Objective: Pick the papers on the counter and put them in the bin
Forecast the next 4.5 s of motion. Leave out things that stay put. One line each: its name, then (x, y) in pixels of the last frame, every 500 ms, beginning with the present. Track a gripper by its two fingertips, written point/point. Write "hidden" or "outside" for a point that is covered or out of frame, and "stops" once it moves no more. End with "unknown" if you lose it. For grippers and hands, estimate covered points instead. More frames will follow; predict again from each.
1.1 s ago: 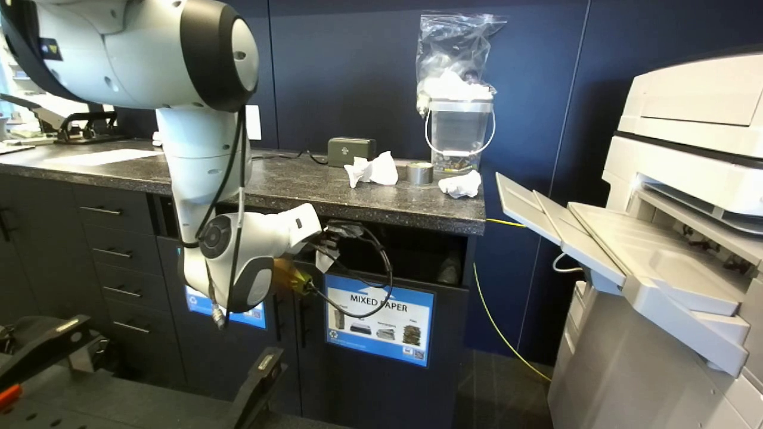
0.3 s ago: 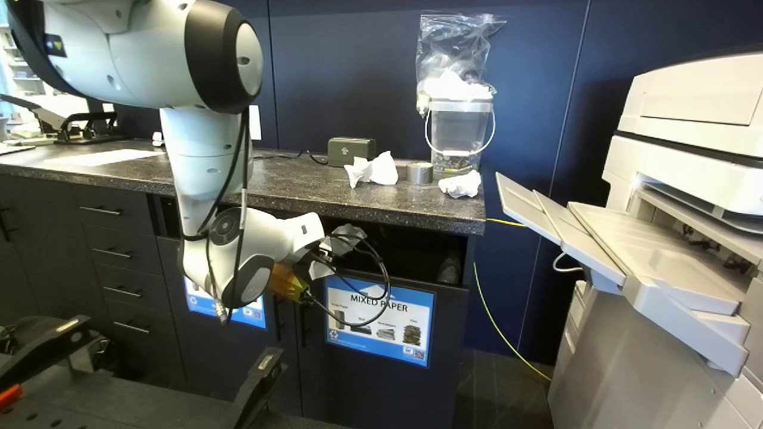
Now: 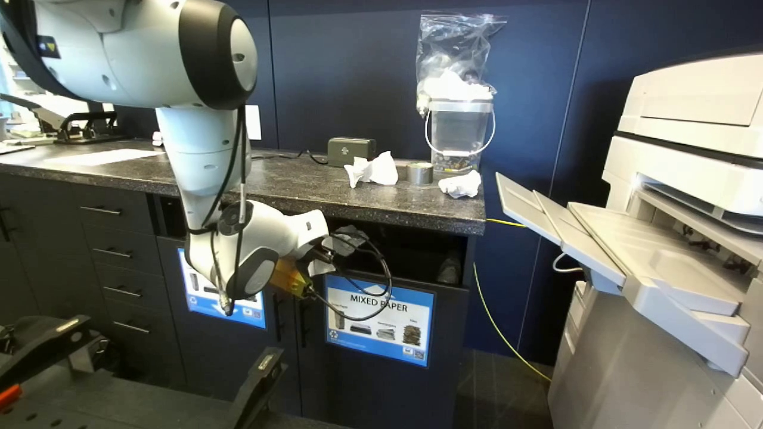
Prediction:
gripper: (345, 261)/(320, 252) (351, 242)/(327, 231) (360, 264)/(334, 257) (361, 266)/(334, 264) (354, 256)/(327, 251) (365, 250)/(335, 243) (374, 244)/(341, 241) (366, 220)/(327, 221) (391, 142)/(345, 152) (390, 64)/(330, 79)

